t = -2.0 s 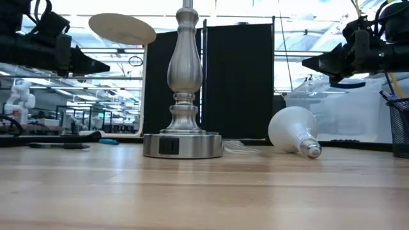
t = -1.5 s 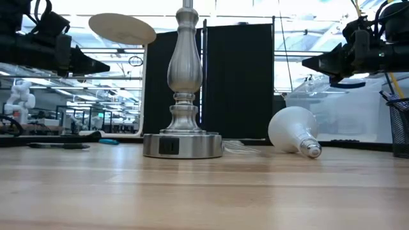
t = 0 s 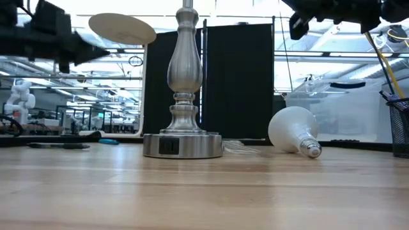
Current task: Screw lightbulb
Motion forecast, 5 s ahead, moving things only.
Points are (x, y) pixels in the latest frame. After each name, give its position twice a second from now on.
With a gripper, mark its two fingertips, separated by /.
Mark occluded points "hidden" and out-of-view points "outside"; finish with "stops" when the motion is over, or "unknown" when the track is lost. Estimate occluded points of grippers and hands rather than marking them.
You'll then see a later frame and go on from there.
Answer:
white light bulb: (295, 132) (295, 132) (295, 132) (295, 132) (295, 132) (295, 132) (295, 132) (295, 132) (294, 132) (292, 131) (280, 131)
robot's left gripper: (112, 52)/(112, 52) outside outside outside outside outside outside outside outside outside outside
robot's right gripper: outside outside outside outside (287, 25)/(287, 25) (291, 59)/(291, 59) (305, 57)/(313, 58) (299, 91)/(337, 86) (298, 117)/(335, 108) (297, 140)/(330, 127) (291, 142)/(314, 133)

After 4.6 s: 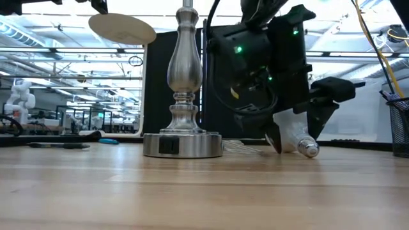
white light bulb: (291, 131) (277, 131) (267, 128) (260, 91) (254, 33) (238, 1) hidden hidden hidden hidden hidden
robot's right gripper: (295, 142)/(328, 129) (289, 143)/(309, 135) (279, 139)/(295, 134) (266, 99)/(281, 96) (249, 39)/(263, 40) outside outside outside outside outside outside

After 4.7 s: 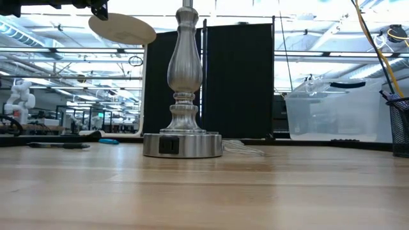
white light bulb: hidden hidden hidden hidden (113, 67) (55, 100) (60, 112) (64, 124) (67, 129) stops
robot's left gripper: outside outside outside outside outside outside outside outside outside (101, 19)/(102, 19) (88, 52)/(92, 58)

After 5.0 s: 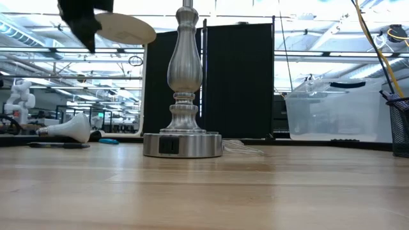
robot's left gripper: (88, 52)/(92, 58) (71, 96)/(75, 103) (59, 104)/(63, 112) (70, 111)/(76, 117) (65, 119)/(71, 128) (72, 127)/(78, 136) (94, 120)/(100, 127) (77, 109)/(86, 118) (84, 118)/(95, 125) (104, 121)/(115, 126) (119, 92)/(123, 96)

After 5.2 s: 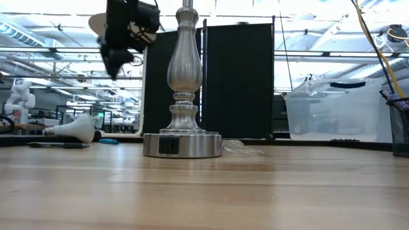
white light bulb: (73, 129) (73, 129) (73, 129) (73, 129) (73, 129) (73, 129) (80, 130) (90, 130) (95, 131) (84, 128) (28, 125)
black and grey pen: (59, 146) (59, 146) (59, 146) (59, 146) (59, 146) (59, 146) (59, 146) (59, 146) (59, 146) (59, 146) (42, 148)
blue pen: (109, 141) (109, 141) (109, 141) (109, 141) (109, 141) (109, 141) (114, 141) (120, 141) (125, 141) stops
robot's left gripper: (106, 77)/(110, 82) (74, 82)/(80, 88) (78, 95)/(83, 101) (81, 107)/(81, 108) (84, 112)/(84, 112) (82, 115)/(82, 115) (90, 119)/(90, 119) (122, 128)/(122, 128) (119, 109)/(119, 109) (131, 97)/(131, 97) (145, 18)/(145, 18)

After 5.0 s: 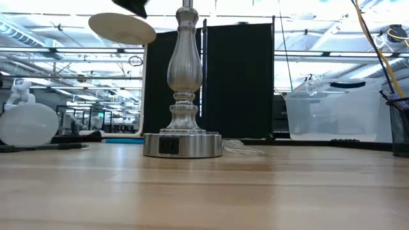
white light bulb: (28, 125) (41, 126) (70, 127) (86, 129) (90, 130) (91, 130) (88, 130) (90, 130) (107, 130) (119, 130) (132, 101)
robot's left gripper: (145, 18)/(145, 18) (109, 26)/(109, 26) (77, 77)/(73, 80) (73, 95)/(71, 103) (93, 111)/(96, 115) (98, 103)/(101, 108) (77, 107)/(79, 112) (74, 132)/(67, 137) (99, 141)/(95, 147) (105, 143)/(105, 147) (118, 114)/(119, 117)

